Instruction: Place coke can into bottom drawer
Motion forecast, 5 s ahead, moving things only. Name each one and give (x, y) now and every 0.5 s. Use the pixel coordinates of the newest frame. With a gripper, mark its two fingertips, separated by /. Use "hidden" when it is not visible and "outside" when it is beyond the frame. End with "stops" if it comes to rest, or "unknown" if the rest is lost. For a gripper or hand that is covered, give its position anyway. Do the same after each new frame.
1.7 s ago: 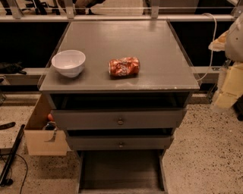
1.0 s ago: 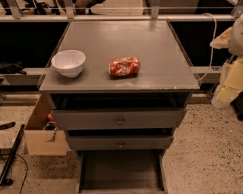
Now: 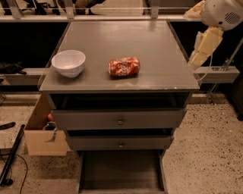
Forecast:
robot gripper: (192, 68)/(184, 16) (175, 66)/(179, 18) (162, 56)/(170, 10) (152, 48)/(161, 3) (148, 47)/(157, 5) (148, 51)/(152, 11) (147, 53)/(146, 16) (145, 55)/(143, 20) (140, 59)/(137, 24) (136, 63)/(132, 29) (133, 69)/(130, 36)

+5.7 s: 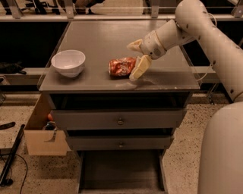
red coke can: (124, 67) (124, 67) (124, 66) (124, 67) (124, 67) (127, 66) (137, 63) (148, 63) (153, 69) (155, 88) (155, 114)
robot gripper: (132, 79)/(128, 47) (127, 74)/(125, 54) (125, 72)/(124, 58) (124, 72)/(123, 58) (124, 72)/(123, 58) (128, 71)/(128, 57) (137, 68)/(138, 52) (148, 67)/(150, 50) (153, 74)/(156, 56) (154, 94)/(158, 75) (155, 120)/(159, 102)

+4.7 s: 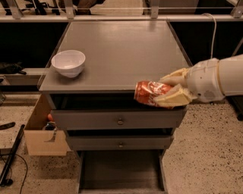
red coke can: (155, 95) (155, 114) (146, 118) (132, 127) (125, 143) (122, 153) (120, 155) (121, 163) (122, 169) (121, 172) (119, 171)
robot gripper: (155, 100)/(159, 81) (155, 120)/(159, 102) (145, 124)/(150, 106) (131, 133)/(137, 117) (124, 149)/(130, 133) (120, 159)/(126, 144) (118, 160)/(124, 145) (120, 168)/(125, 154) (121, 174)/(127, 160) (119, 175)/(124, 164) (118, 173)/(123, 163)

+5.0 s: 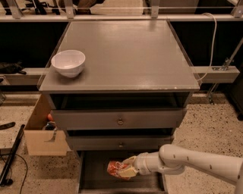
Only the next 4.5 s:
red coke can: (119, 171) (123, 174) (124, 177) (124, 175) (126, 173) (127, 174) (128, 177) (128, 176) (129, 178) (130, 180)
robot gripper: (118, 173)/(123, 163) (122, 176)/(127, 166) (123, 179)/(128, 169) (123, 177)/(127, 168) (125, 174)/(129, 166) (127, 175)/(131, 167) (127, 177)/(131, 170) (128, 177)/(132, 169) (127, 180)/(136, 167) (126, 183)/(139, 164)

